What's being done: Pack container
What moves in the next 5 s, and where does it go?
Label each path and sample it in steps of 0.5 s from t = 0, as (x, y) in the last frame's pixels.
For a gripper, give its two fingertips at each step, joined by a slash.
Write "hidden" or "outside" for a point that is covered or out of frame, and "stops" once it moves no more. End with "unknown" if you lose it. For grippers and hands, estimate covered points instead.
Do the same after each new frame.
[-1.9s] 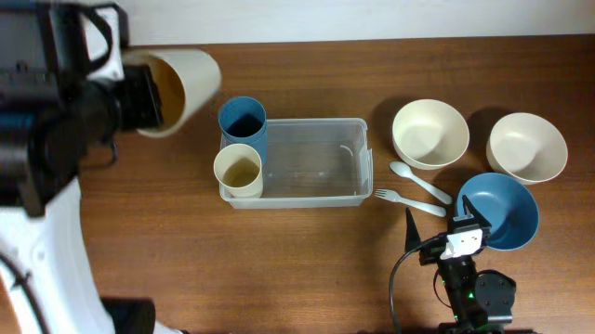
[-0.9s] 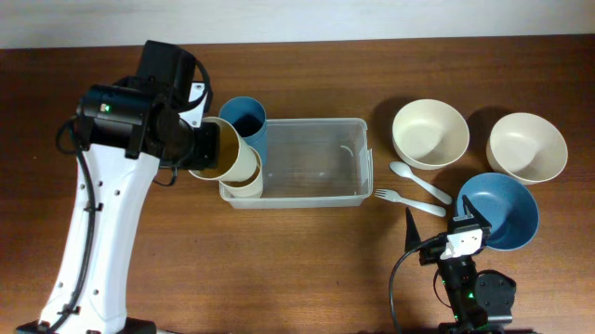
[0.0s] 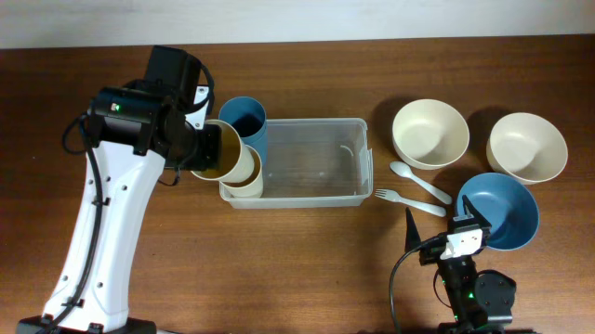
cream cup: (223, 154) (244, 166) (251, 167) stops
robot's left gripper: (202, 158)/(207, 158) (196, 153)/(214, 154) (182, 141)/(216, 143) (87, 138)/(155, 124) (20, 168)/(77, 129) (16, 177)/(65, 132) stops
robot's right gripper: (408, 208)/(458, 198) (408, 208)/(458, 198) (408, 208)/(458, 198) (408, 208)/(458, 198) (408, 208)/(458, 198) (409, 208)/(460, 198) (406, 212)/(454, 201) (428, 212)/(485, 196) (435, 186)/(487, 196) (458, 152)/(507, 173) (504, 196)/(535, 234)

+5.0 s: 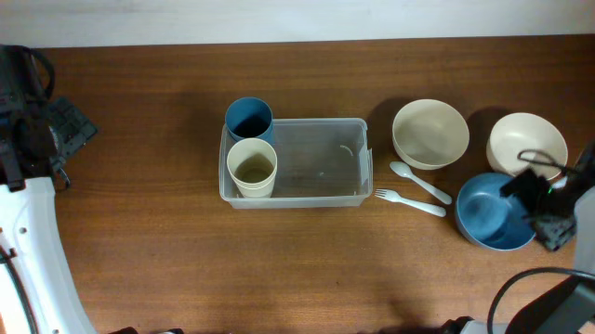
blue bowl: (497, 212) (495, 209) (492, 206) (485, 207) (479, 204) (476, 189) (453, 166) (383, 153) (339, 152) (327, 153) (313, 157)
white plastic spoon: (419, 182) (419, 181) (419, 181) (411, 178) (405, 175) (405, 175) (405, 175) (405, 175) hidden hidden hidden
robot's right gripper: (504, 196)/(535, 234) (498, 207)/(524, 247) (491, 230)/(503, 251) (498, 243)/(498, 243) (493, 241)/(493, 241) (499, 226)/(499, 226) (474, 188)/(474, 188) (397, 153)/(397, 153) (356, 166)/(356, 166) (357, 160)/(357, 160) (340, 162)/(340, 162)

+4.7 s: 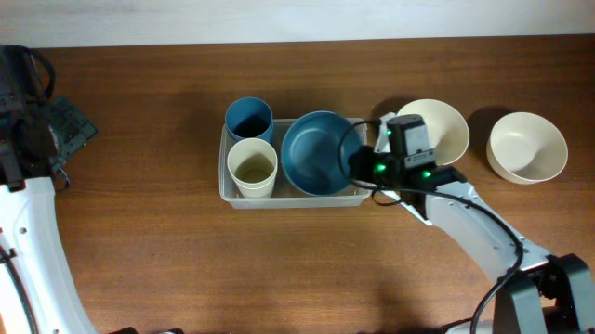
blue bowl: (322, 153) (312, 158) stops
cream bowl: (430, 135) (430, 135) (430, 135) (430, 135) (430, 135) (430, 135) (430, 135) (425, 138) (416, 145) (426, 139) (432, 119)
robot's right gripper: (349, 159)/(349, 159) (341, 162)/(341, 162) (338, 162)/(347, 164) (338, 163)/(346, 164) (375, 124)/(406, 131) (419, 134)/(447, 153) (429, 146)/(453, 167) (431, 163)/(445, 176) (438, 170)/(438, 170) (445, 168)/(445, 168) (461, 139)/(461, 139)

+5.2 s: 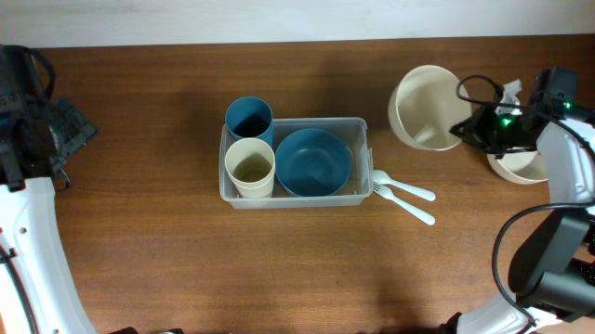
cream bowl: (430, 108) (373, 124) (332, 141) (323, 148) (315, 156) stops
robot's right gripper: (451, 129)/(451, 129) (394, 132)/(394, 132) (360, 146)/(360, 146) (352, 147)/(352, 147) (333, 150)/(361, 150) (338, 136)/(377, 139) (447, 103)/(493, 125) (528, 148)/(557, 188) (515, 174)/(537, 211) (519, 175)/(533, 200) (520, 181)/(529, 197)

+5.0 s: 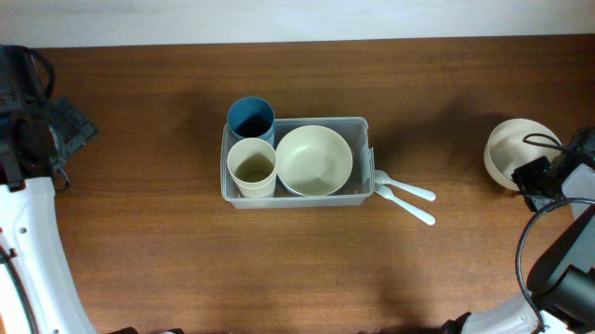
cream bowl: (523, 155) (508, 151) (485, 133) (457, 100) (362, 95) (336, 124) (321, 148) (321, 149) (314, 156) stops
robot's right gripper: (520, 181)/(529, 197) (517, 191)/(517, 191) (495, 162)/(495, 162) (455, 123)/(455, 123) (373, 113)/(373, 113) (358, 138)/(358, 138) (349, 153)/(349, 153) (353, 149)/(353, 149) (332, 152)/(348, 152) (335, 140)/(348, 140) (355, 142)/(360, 143)

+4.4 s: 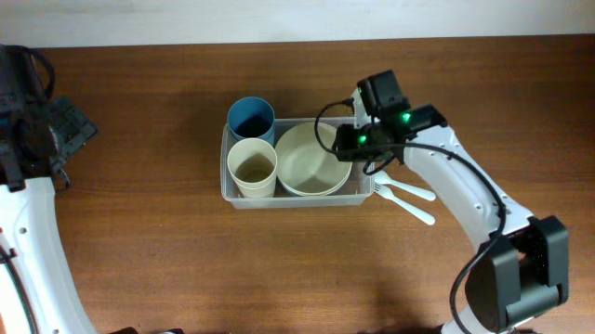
white plastic spoon: (403, 185) (403, 185) (403, 185) (403, 185) (403, 185) (403, 185) (403, 179) (404, 171) stops
robot's right gripper: (334, 147)/(350, 148) (349, 139)/(353, 139) (427, 140)/(439, 142) (425, 173)/(446, 177) (413, 178)/(456, 179) (410, 196)/(451, 186) (403, 184)/(443, 174) (401, 179)/(442, 188) (403, 170)/(443, 183) (398, 169)/(426, 168) (403, 177)/(415, 179)

